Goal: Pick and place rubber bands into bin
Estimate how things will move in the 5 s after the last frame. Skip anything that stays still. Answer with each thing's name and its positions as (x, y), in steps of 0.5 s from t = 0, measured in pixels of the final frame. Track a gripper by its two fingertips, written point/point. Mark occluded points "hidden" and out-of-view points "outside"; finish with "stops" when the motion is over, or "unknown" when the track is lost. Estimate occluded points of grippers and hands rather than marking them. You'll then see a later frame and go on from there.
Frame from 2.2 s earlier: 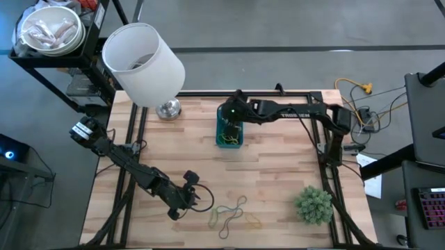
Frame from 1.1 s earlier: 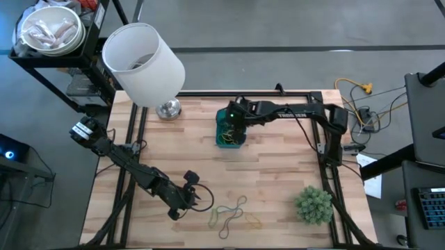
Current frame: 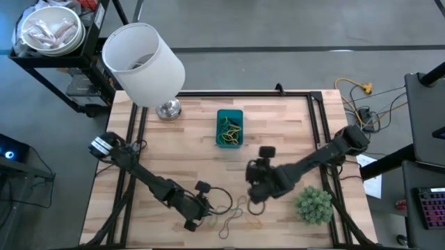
light green rubber band: (213, 217) (213, 217) (213, 217) (213, 217) (213, 212) (212, 198) (218, 165) (225, 127) (230, 122) (231, 125) (230, 127)
robot's left gripper: (212, 209)/(211, 213) (215, 207)/(215, 211) (215, 207)/(215, 211) (215, 206)/(214, 210) (214, 206)/(214, 206) (215, 186)/(215, 186) (217, 151)/(217, 151) (227, 131)/(227, 132) (228, 121)/(228, 121) stops
robot's right gripper: (254, 164)/(254, 161) (271, 168)/(272, 166) stops

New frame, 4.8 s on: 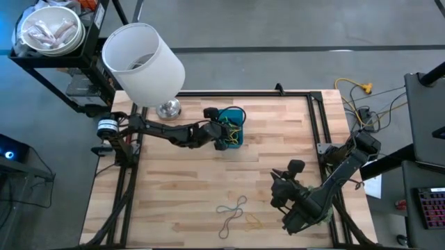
robot's left gripper: (227, 121)/(227, 121) (226, 120)/(227, 123) (225, 122)/(227, 127) (227, 124)/(228, 129) (226, 121)/(227, 127) (218, 144)/(218, 149) (200, 185)/(198, 191) (197, 193)/(195, 200) stops
robot's right gripper: (272, 171)/(273, 169) (272, 172)/(273, 169) (271, 172)/(273, 169) (271, 172)/(272, 169) (271, 172)/(272, 169) (264, 180)/(264, 177) (247, 200)/(246, 197) (244, 196)/(244, 194) (243, 197)/(242, 195) (243, 198)/(243, 195) (246, 199)/(246, 199)

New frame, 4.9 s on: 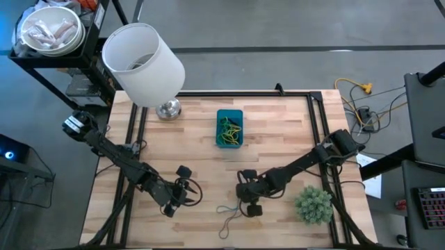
light blue rubber band: (232, 206) (232, 205) hidden hidden hidden hidden hidden hidden hidden (228, 131) (228, 131)
robot's right gripper: (245, 199)/(245, 199) (243, 201)/(243, 201) (235, 191)/(235, 191) (234, 173)/(234, 173) (234, 153)/(234, 153) (230, 130)/(230, 130) (229, 115)/(229, 115) (232, 121)/(232, 121) (231, 127)/(232, 124) (232, 146)/(232, 141) (243, 182)/(242, 178)

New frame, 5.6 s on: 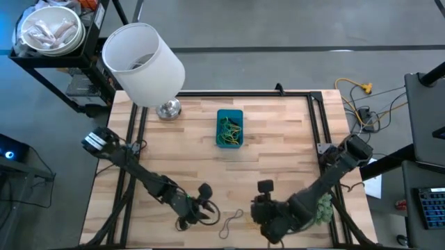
gray rubber band: (230, 223) (230, 223) (230, 223) (230, 223) (230, 223) (230, 223) (216, 213) hidden hidden hidden hidden
robot's left gripper: (213, 212)/(210, 217) (224, 211)/(219, 216) (235, 213)/(231, 218) (232, 212)/(228, 217) (236, 220)/(232, 225) (233, 220)/(230, 225) (214, 202)/(212, 207) (199, 180)/(198, 186) (195, 181)/(194, 187) (195, 187)/(193, 192) (195, 188)/(195, 188)
robot's right gripper: (251, 203)/(251, 200) (252, 205)/(252, 202) (261, 192)/(261, 190) (258, 201)/(258, 199) (262, 204)/(262, 201) stops

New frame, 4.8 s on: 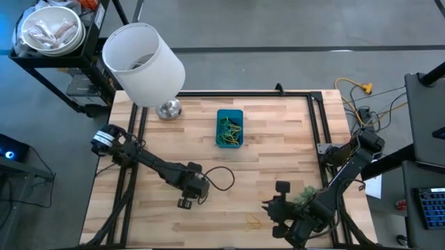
robot's left gripper: (195, 186)/(194, 190) (198, 183)/(198, 183) (206, 174)/(206, 174) (215, 155)/(215, 155) (231, 129)/(231, 129) (229, 110)/(229, 110) (230, 114)/(230, 114) (229, 115)/(231, 119) (218, 139)/(219, 145) (213, 171)/(214, 177) (210, 177)/(210, 183)
robot's right gripper: (262, 205)/(263, 203) (262, 205)/(263, 203) (263, 205)/(263, 202) (262, 205)/(263, 202) (262, 204)/(262, 201) (262, 204)/(262, 201) (262, 203)/(262, 200) (262, 203)/(262, 200) (261, 204)/(261, 201) (252, 215)/(251, 212) (249, 216)/(249, 213)

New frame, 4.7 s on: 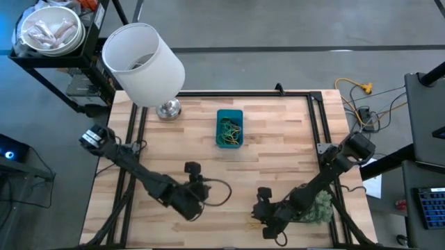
yellow rubber band: (253, 221) (253, 221) (253, 221) (253, 221) (253, 221) (253, 220) hidden hidden hidden (229, 126) (229, 129)
robot's right gripper: (252, 216)/(252, 214) (250, 217)/(250, 215) (250, 217)/(249, 215) (246, 218)/(246, 215) (249, 214)/(249, 212) (249, 212)/(249, 211) (245, 210)/(245, 210) (237, 198)/(237, 198) (231, 172)/(231, 172) (233, 127)/(233, 127) (229, 107)/(229, 107)

